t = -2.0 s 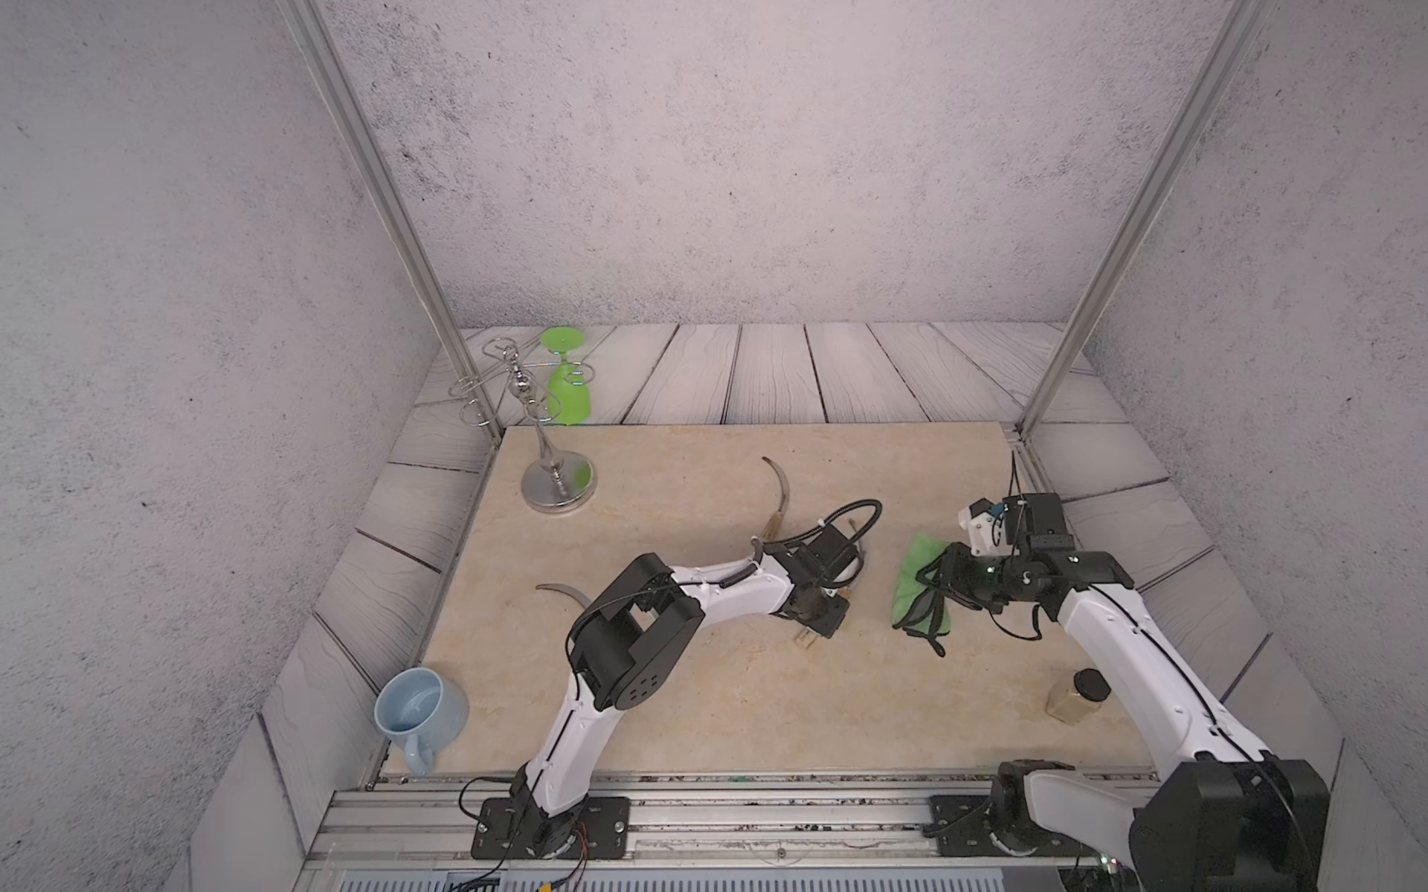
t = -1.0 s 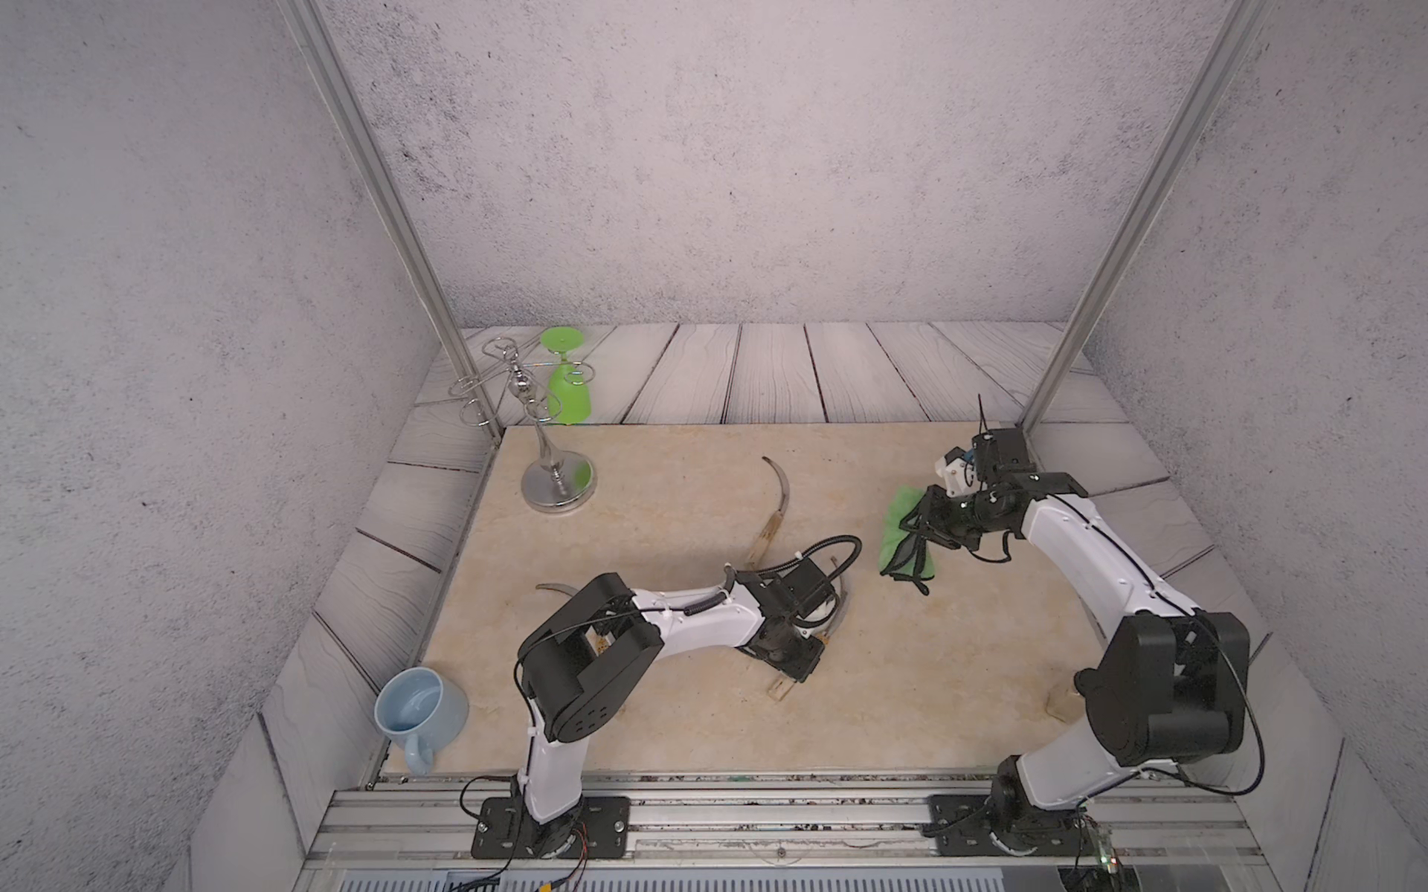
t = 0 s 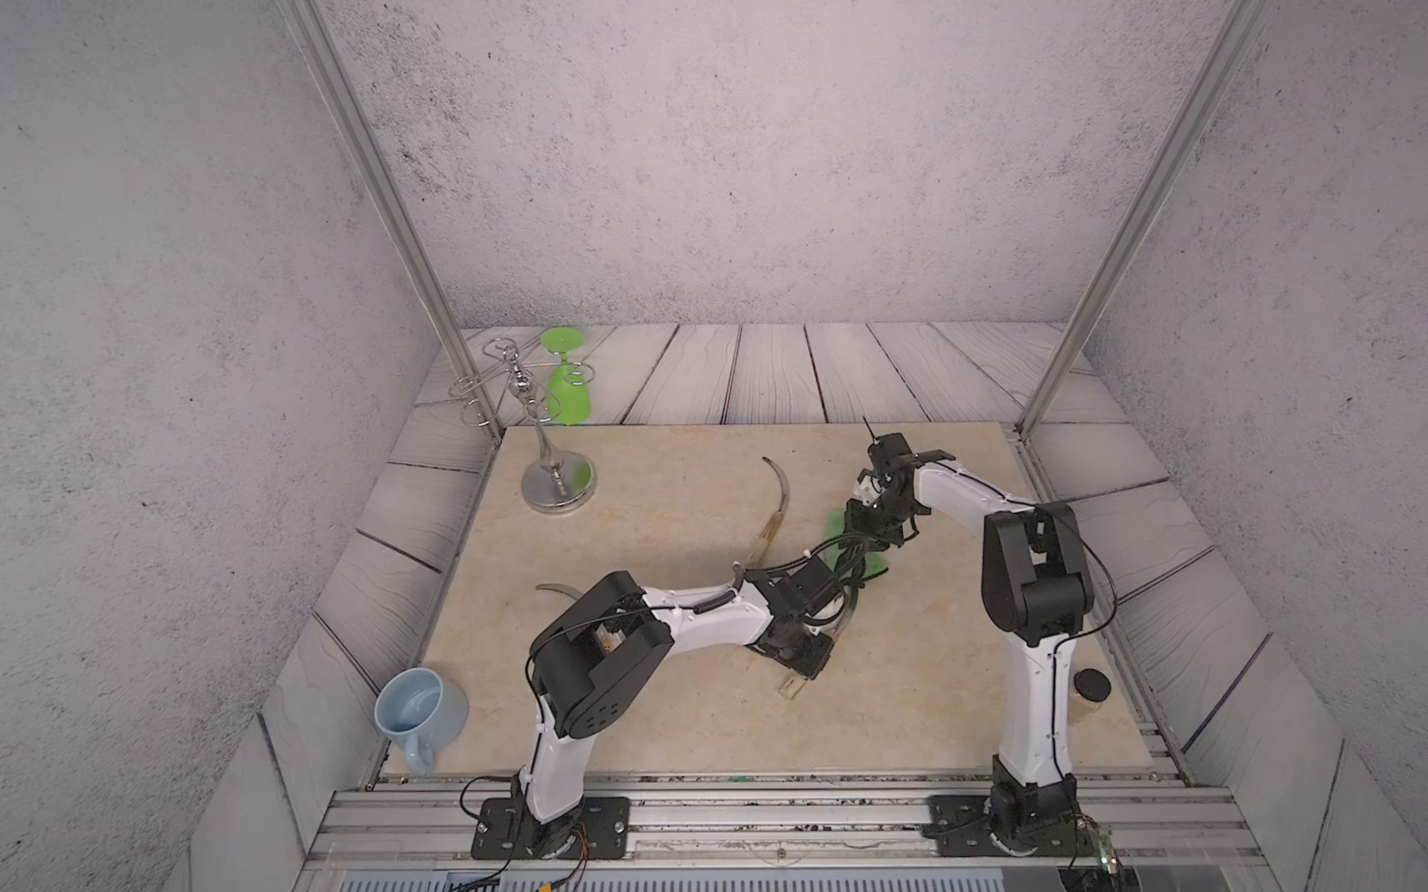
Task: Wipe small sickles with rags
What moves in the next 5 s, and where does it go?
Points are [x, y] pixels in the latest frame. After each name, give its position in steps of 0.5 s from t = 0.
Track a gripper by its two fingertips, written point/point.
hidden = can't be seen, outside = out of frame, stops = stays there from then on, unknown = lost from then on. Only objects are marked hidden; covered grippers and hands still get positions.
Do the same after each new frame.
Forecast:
green rag with black trim: [855, 549] [857, 553] [861, 588] [870, 619] [881, 579] [863, 559] [853, 554] [855, 575] [859, 597] [869, 628] [889, 630]
robot's right gripper: [841, 545]/[853, 548] [844, 556]/[856, 558] [851, 589]/[863, 591] [849, 626]/[862, 627] [879, 538]/[891, 541] [848, 524]/[859, 526] [846, 549]/[858, 551] [853, 573]/[866, 575] [850, 598]/[862, 601] [844, 630]/[856, 633] [887, 609]/[902, 611]

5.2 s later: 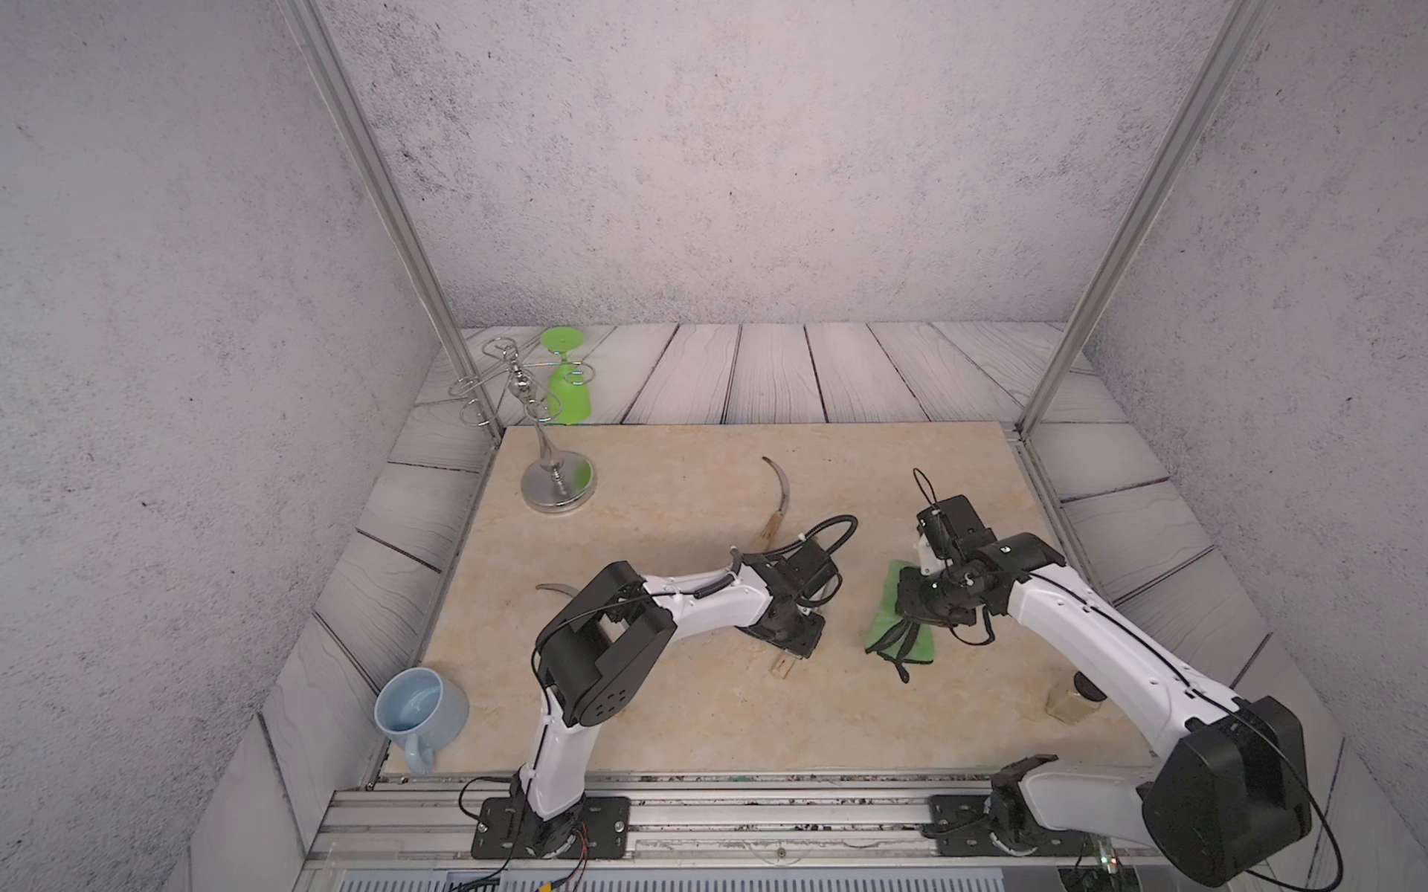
small sickle with wooden handle and orange collar: [817, 615] [819, 611] [816, 601] [803, 549] [841, 533] [850, 517] [847, 509] [838, 485] [816, 480] [815, 505] [820, 505]
green rag with black trim: [901, 615] [915, 622] [911, 613] [890, 580] [884, 522] [871, 523] [873, 536] [860, 560] [855, 572] [855, 517] [853, 511]
robot's left gripper: [792, 642]/[807, 649] [797, 628]/[818, 638] [800, 627]/[812, 633] [804, 568]/[813, 569] [842, 549]/[848, 549] [852, 530]/[857, 530] [847, 527]/[853, 528] [842, 499]/[849, 499] [816, 503]/[822, 502] [816, 522]/[821, 521] [827, 516]/[830, 515]
robot's right gripper: [898, 608]/[914, 611] [914, 616]/[930, 619] [913, 608]/[926, 613] [892, 572]/[902, 576] [883, 516]/[891, 519] [858, 521]/[866, 521] [857, 533]/[864, 533] [849, 568]/[855, 567] [858, 572]/[861, 571] [849, 515]/[852, 515] [842, 512]/[844, 512]

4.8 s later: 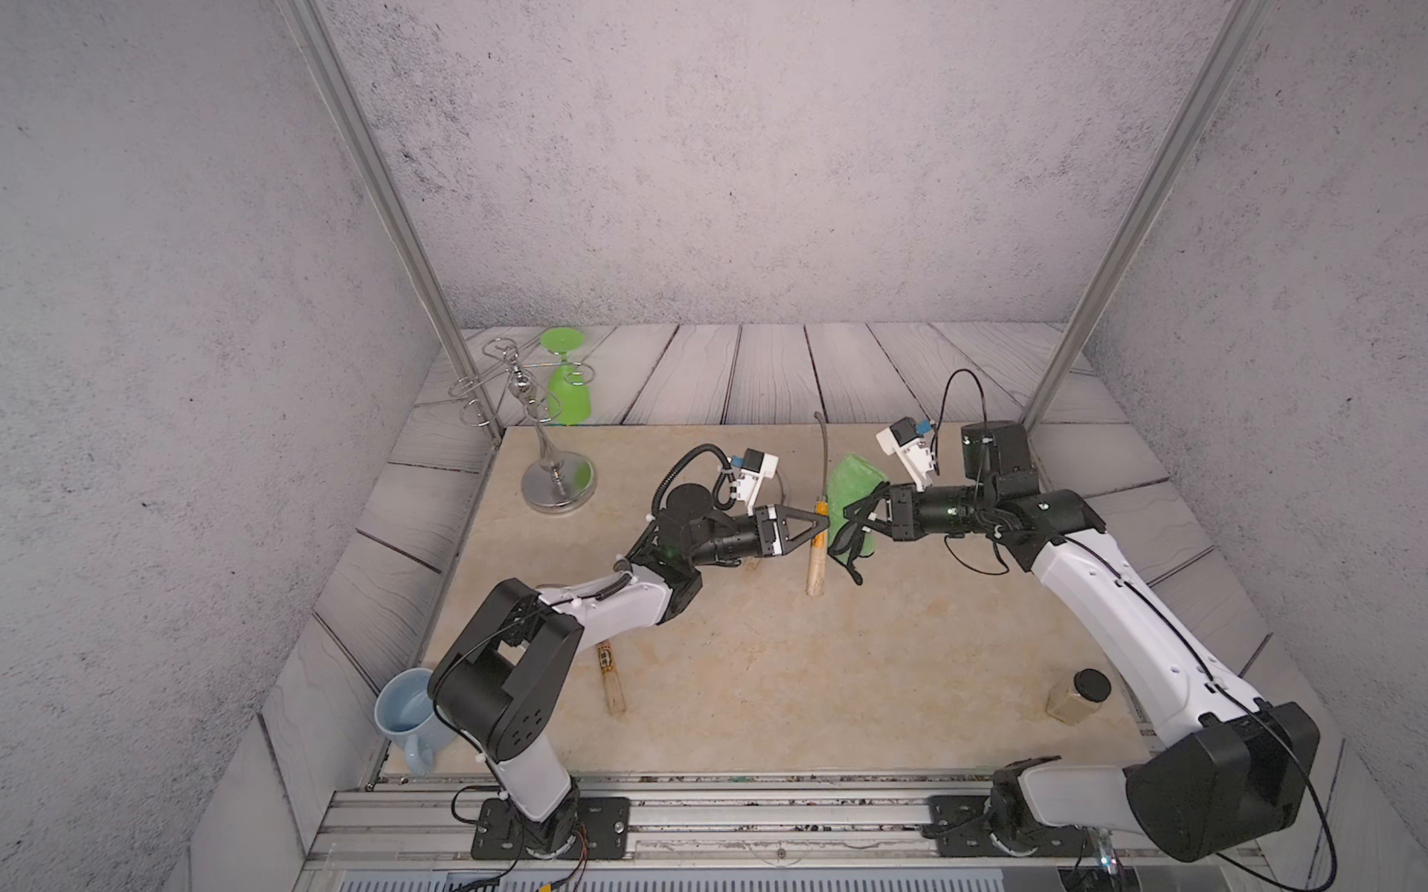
small sickle with wooden handle and orange collar: [821, 508] [819, 500] [826, 462] [815, 481] [797, 507] [782, 529] [781, 531] [781, 529] [783, 542] [791, 544] [799, 539]
green rag with black trim: [855, 511] [850, 511] [810, 598] [826, 608] [836, 614] [843, 620] stops
robot's left gripper: [824, 521]/[828, 520] [825, 511]/[829, 509] [826, 474]/[829, 473] [806, 500]/[810, 499] [786, 532]/[791, 532] [780, 543]/[785, 543] [779, 545]/[784, 545] [779, 544]/[785, 544] [780, 555]/[785, 555] [793, 559]/[798, 558] [798, 551]/[803, 550]
robot's right gripper: [845, 511]/[847, 511] [834, 518]/[837, 518] [812, 594]/[814, 593] [834, 595]/[837, 595] [839, 601]/[842, 601] [845, 616]/[850, 617] [850, 615]/[868, 620] [854, 606]/[878, 612] [863, 568]/[886, 572] [819, 535]/[837, 538] [802, 532]/[818, 536]

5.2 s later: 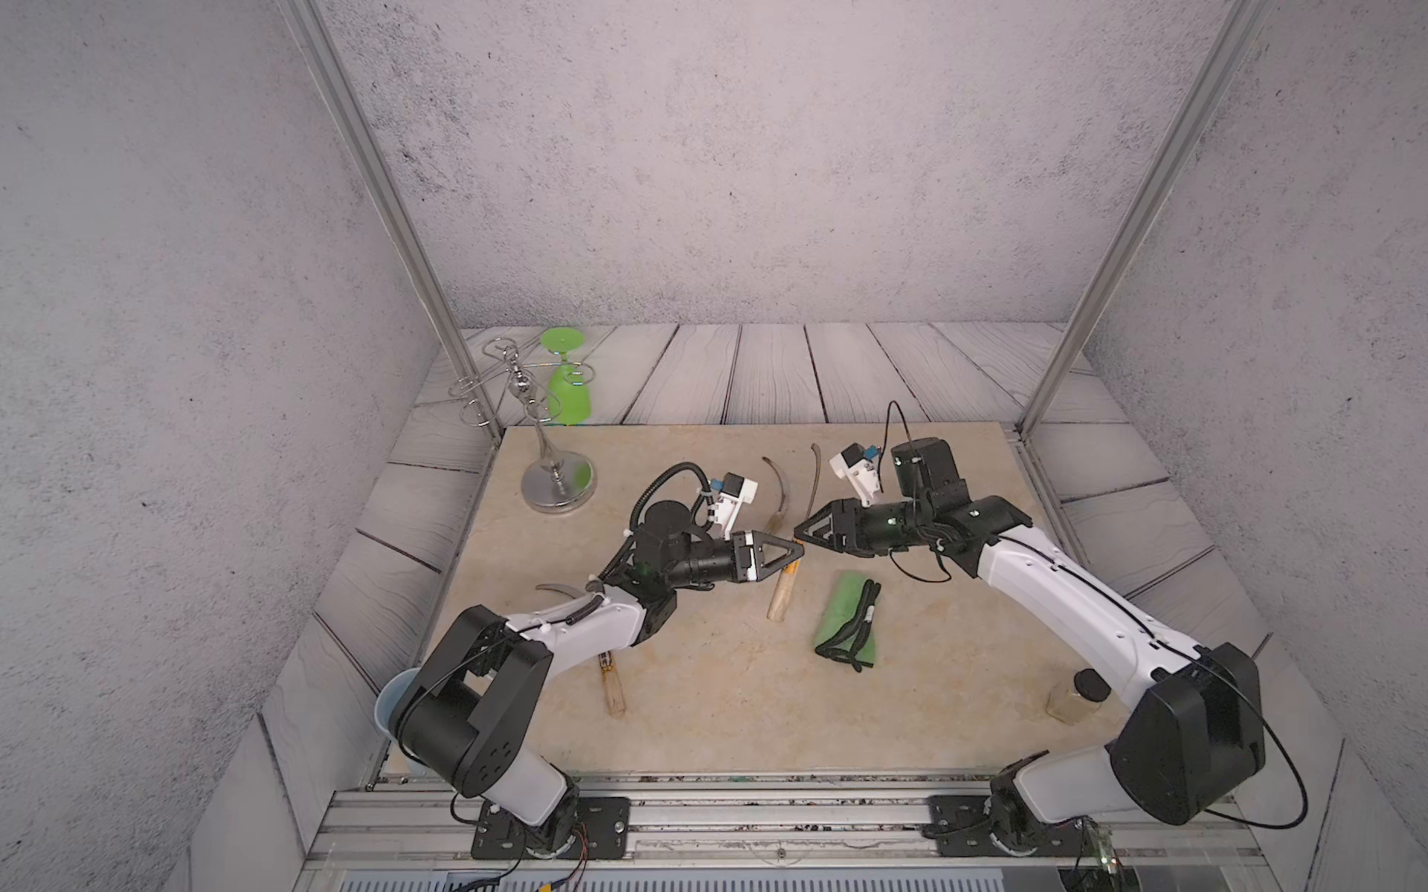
small sickle with wooden handle and orange collar: [801, 537] [801, 537] [803, 531] [803, 519] [800, 518] [800, 520] [797, 519] [774, 515] stops
robot's left gripper: [799, 550]/[803, 549] [800, 550]/[805, 550] [794, 552]/[803, 552] [803, 562]/[814, 563] [808, 562]/[819, 563] [813, 561]/[819, 561] [811, 562]/[817, 562] [784, 564]/[790, 563] stops
robot's right gripper: [796, 532]/[813, 537] [790, 534]/[797, 535] [793, 525]/[800, 528] [795, 507]/[802, 512] [793, 505]/[800, 509] [795, 506]/[803, 511] [793, 515]/[808, 522] [812, 528]/[842, 535] [857, 583]/[899, 591] [845, 592]/[886, 602] [837, 601]/[865, 609]

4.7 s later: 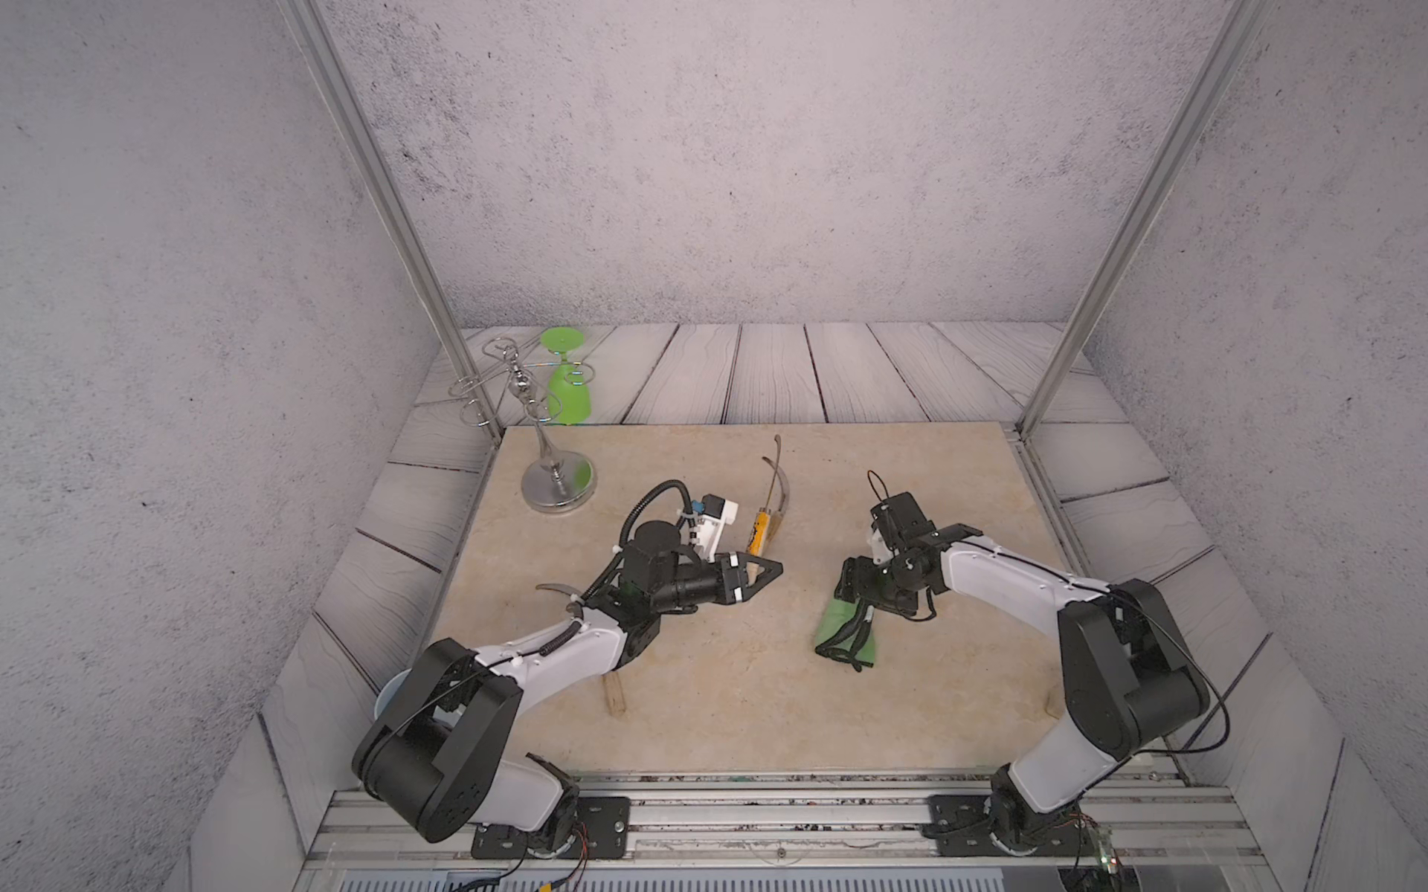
small sickle with wooden handle and orange collar: [763, 520] [768, 522] [774, 533] [789, 545] [804, 555] [808, 549] [812, 542] [814, 533] [803, 515] [808, 530] [813, 543]
green rag with black trim: [846, 620] [843, 615] [855, 591] [851, 544] [847, 499] [843, 491] [845, 495] [843, 511] [848, 526] [853, 495] [855, 471]
robot's left gripper: [774, 568]/[781, 567] [776, 571]/[783, 571] [782, 591]/[787, 592] [804, 617]/[809, 618] [807, 622]/[812, 623] [817, 616]/[822, 618] [823, 610]/[829, 611] [827, 599]/[834, 599] [815, 573]/[822, 573] [811, 590]/[816, 590] [827, 614]/[831, 616]
robot's right gripper: [838, 594]/[876, 604] [841, 601]/[852, 604] [853, 570]/[859, 572] [857, 495]/[863, 497] [847, 477]/[852, 479] [837, 465]/[842, 467] [835, 469]/[839, 471] [831, 489]/[835, 490] [838, 503]/[842, 503] [870, 463]/[875, 464] [843, 446]/[848, 448]

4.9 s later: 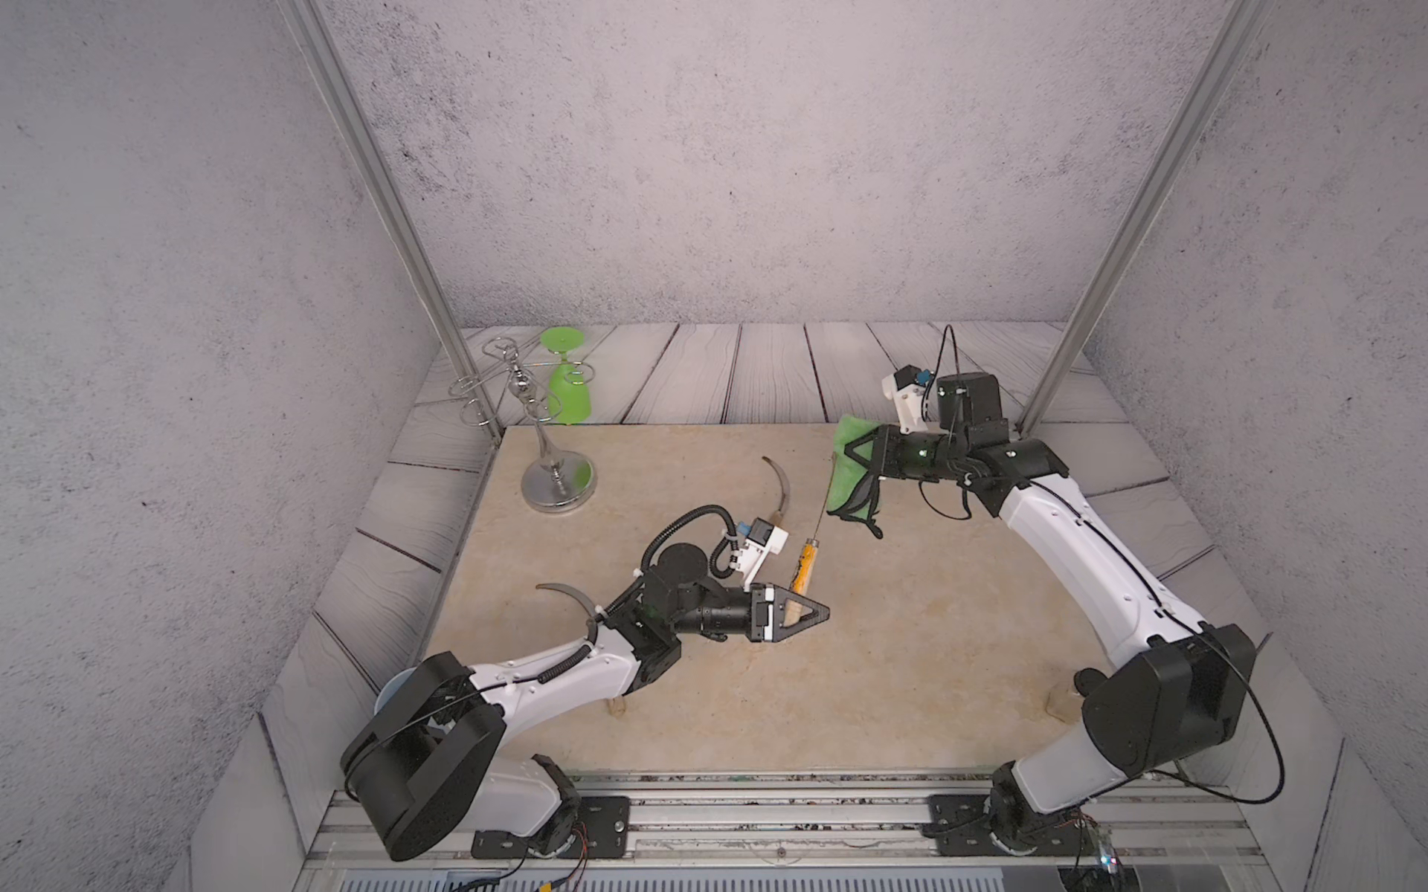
small sickle with wooden handle and orange collar: [812, 542] [814, 549] [823, 529] [808, 502] [795, 513] [815, 537] [828, 534] [821, 520] [793, 509] [774, 526] [772, 544]
green rag with black trim: [857, 471] [848, 473] [855, 477] [841, 515] [863, 509] [862, 480] [852, 478] [844, 493] [859, 523] [879, 555] [888, 573]
robot's left gripper: [824, 612]/[829, 613] [831, 618]/[835, 619] [843, 597]/[848, 598] [829, 560]/[834, 559] [807, 572]/[812, 572] [839, 612]/[843, 613] [851, 609]/[854, 608] [861, 584]/[865, 584] [814, 568]/[819, 566] [789, 593]/[797, 594] [768, 615]/[779, 616]
robot's right gripper: [848, 448]/[853, 449] [836, 452]/[840, 453] [838, 457]/[842, 457] [829, 497]/[832, 497] [867, 500]/[873, 500] [847, 451]/[854, 452] [836, 462]/[841, 463] [830, 472]/[834, 472] [845, 502]/[850, 501] [865, 534]/[873, 534] [874, 551]/[883, 551]

